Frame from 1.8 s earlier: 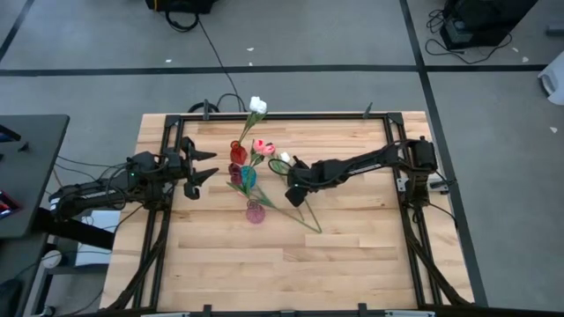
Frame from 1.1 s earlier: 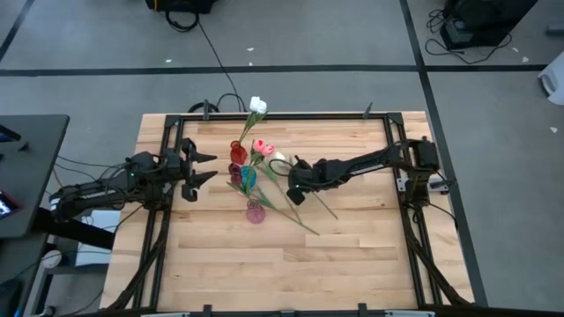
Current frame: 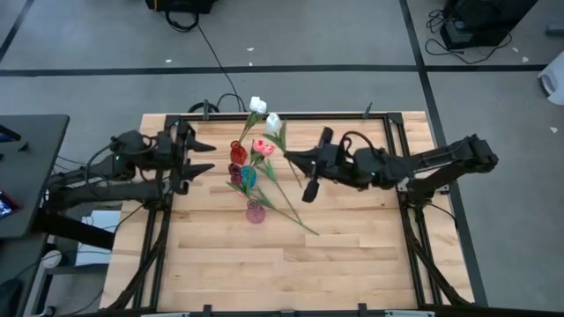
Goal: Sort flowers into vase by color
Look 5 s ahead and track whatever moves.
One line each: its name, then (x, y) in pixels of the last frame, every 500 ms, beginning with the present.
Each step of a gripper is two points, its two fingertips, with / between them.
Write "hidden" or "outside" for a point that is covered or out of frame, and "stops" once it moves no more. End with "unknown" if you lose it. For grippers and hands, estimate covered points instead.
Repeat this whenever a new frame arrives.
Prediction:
white tulip: (283, 148) (245, 139) (229, 141) (229, 139) (229, 137) (198, 123) (211, 104) (214, 107) (214, 112) (216, 116) (222, 120)
robot's left gripper: (215, 149)/(213, 165) (233, 143)/(231, 160) (238, 142)/(235, 159) (246, 143)/(244, 151) (246, 149)/(246, 150) (222, 138)/(221, 138) (229, 121)/(229, 121) (230, 122)/(231, 122) (228, 126)/(228, 127) (230, 128)/(231, 128) (235, 134)/(236, 136)
robot's right gripper: (285, 154)/(285, 154) (252, 146)/(252, 146) (233, 147)/(233, 146) (234, 141)/(234, 141) (234, 143)/(234, 141) (248, 157)/(250, 146) (275, 158)/(277, 148) (285, 165)/(288, 157) stops

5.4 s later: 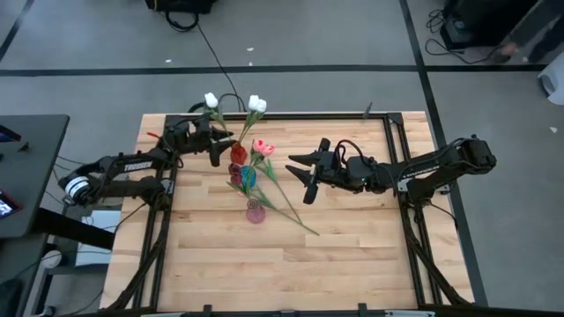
dark red tulip: (276, 185) (276, 185) (276, 185) (276, 185) (281, 183) (295, 177) (303, 170) (302, 161) (286, 150) (268, 152) (253, 161)
robot's left gripper: (234, 133)/(237, 141) (223, 136)/(226, 144) (223, 146)/(225, 154) (225, 150)/(226, 158) (225, 150)/(227, 158) (225, 151)/(227, 159) (225, 150)/(227, 159) (228, 146)/(230, 156) (227, 145)/(229, 156) (221, 150)/(219, 163) (223, 161)/(218, 174)
robot's right gripper: (286, 166)/(289, 157) (289, 165)/(293, 158) (279, 185)/(283, 179) (275, 187)/(279, 182) (280, 184)/(281, 184) (294, 177)/(294, 177) (303, 169)/(303, 169) (306, 163)/(306, 163) (296, 156)/(296, 156) (279, 156)/(279, 156) (260, 166)/(260, 166)

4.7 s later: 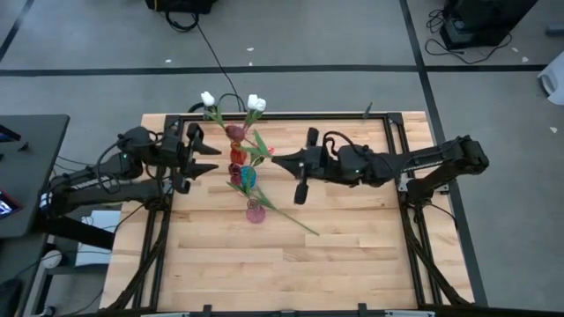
dark red tulip: (262, 152) (249, 166) (245, 188) (246, 200) (246, 200) (240, 196) (231, 196) stops
robot's left gripper: (221, 153)/(218, 166) (223, 165)/(218, 179) (220, 170)/(214, 184) (212, 169)/(206, 183) (213, 166)/(208, 180) (214, 165)/(209, 180) (215, 167)/(211, 181) (215, 168)/(211, 182) (212, 165)/(210, 178) (216, 164)/(215, 176) (217, 165)/(216, 177)
robot's right gripper: (273, 159)/(273, 159) (258, 170)/(258, 170) (245, 193)/(245, 193) (247, 200)/(247, 200) (245, 199)/(245, 199) (241, 197)/(241, 197) (236, 201)/(236, 198) (249, 209)/(250, 200) (276, 212)/(278, 205) stops

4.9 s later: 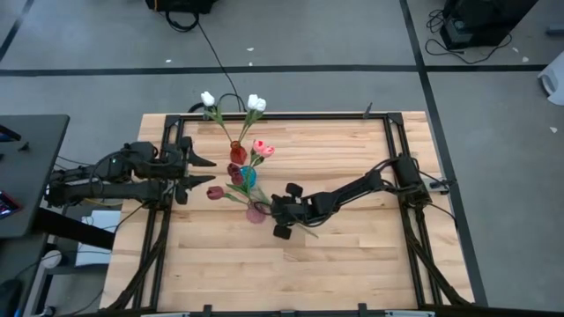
pink tulip: (276, 210) (278, 209) (292, 198) (297, 178) (287, 166) (284, 158) (279, 162) (275, 151) (266, 148) (253, 149) (242, 149)
pink tulip: (254, 159) (254, 159) (254, 159) (253, 159) (251, 156) (250, 147) (243, 154) (240, 146) (234, 154) (226, 174) (220, 189)
robot's left gripper: (217, 165)/(216, 177) (215, 163)/(214, 176) (221, 169)/(221, 181) (215, 167)/(215, 180) (201, 147)/(201, 160) (209, 144)/(210, 158) (206, 145)/(207, 159) (213, 146)/(214, 159) (229, 130)/(231, 143) (220, 132)/(222, 146) (241, 142)/(240, 155)
robot's right gripper: (274, 213)/(276, 206) (280, 209)/(280, 208) (291, 197)/(291, 197) (305, 181)/(305, 181) (294, 171)/(294, 171) (290, 161)/(290, 161) (287, 170)/(287, 170) (284, 160)/(284, 160) (277, 147)/(277, 147) (267, 155)/(267, 155) (246, 151)/(246, 151)

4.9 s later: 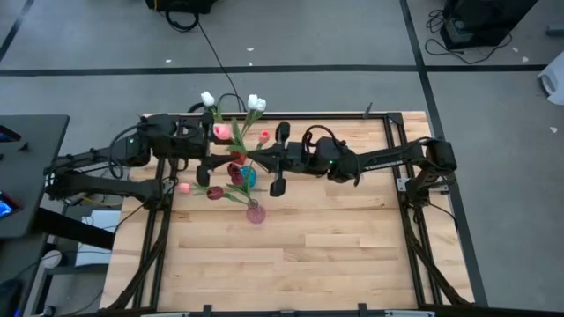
pink tulip: (242, 150) (243, 145) (244, 139) (213, 130) (203, 131) (205, 133) (210, 137) (214, 141) (220, 146) (227, 151) (228, 152)
robot's left gripper: (239, 143)/(238, 156) (248, 139)/(247, 153) (256, 141)/(256, 147) (236, 140)/(236, 140) (218, 141)/(218, 141) (214, 145)/(214, 145) (222, 147)/(222, 148) (228, 152)/(229, 152) (236, 153)/(236, 154) (241, 156)/(242, 162) (232, 152)/(235, 162)
robot's right gripper: (248, 152)/(248, 152) (247, 140)/(247, 140) (248, 140)/(248, 140) (251, 150)/(251, 142) (262, 168)/(262, 159) (272, 170)/(273, 161) (286, 174)/(286, 166) stops

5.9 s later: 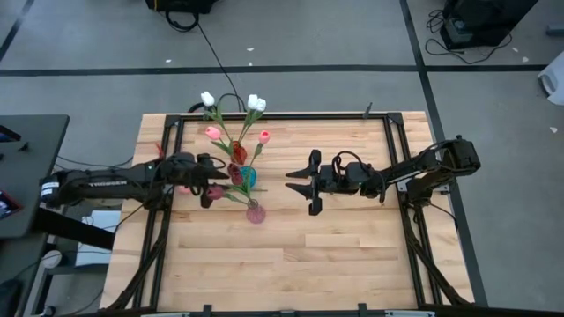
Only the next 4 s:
pink tulip: (227, 151) (227, 151) (227, 151) (228, 144) (229, 136) stops
pink tulip: (220, 189) (220, 189) (220, 189) (220, 188) (220, 187) (229, 180) (231, 171) (225, 158) (229, 153)
pink rose: (256, 153) (256, 153) (256, 153) (257, 147) (258, 139) stops
blue glass vase: (248, 177) (248, 177) (248, 177) (248, 170) (248, 161) stops
robot's left gripper: (229, 177)/(231, 187) (230, 183)/(232, 192) (224, 183)/(227, 193) (223, 184)/(226, 192) (226, 181)/(226, 182) (232, 191)/(232, 191) (234, 172)/(234, 172) (226, 155)/(226, 155) (240, 157)/(240, 157)
robot's right gripper: (285, 184)/(286, 175) (285, 184)/(286, 175) (285, 184)/(286, 175) (285, 183)/(286, 174) (285, 184)/(286, 175) (286, 183)/(286, 174) (276, 177)/(278, 168) (279, 168)/(281, 159) (280, 155)/(283, 145)

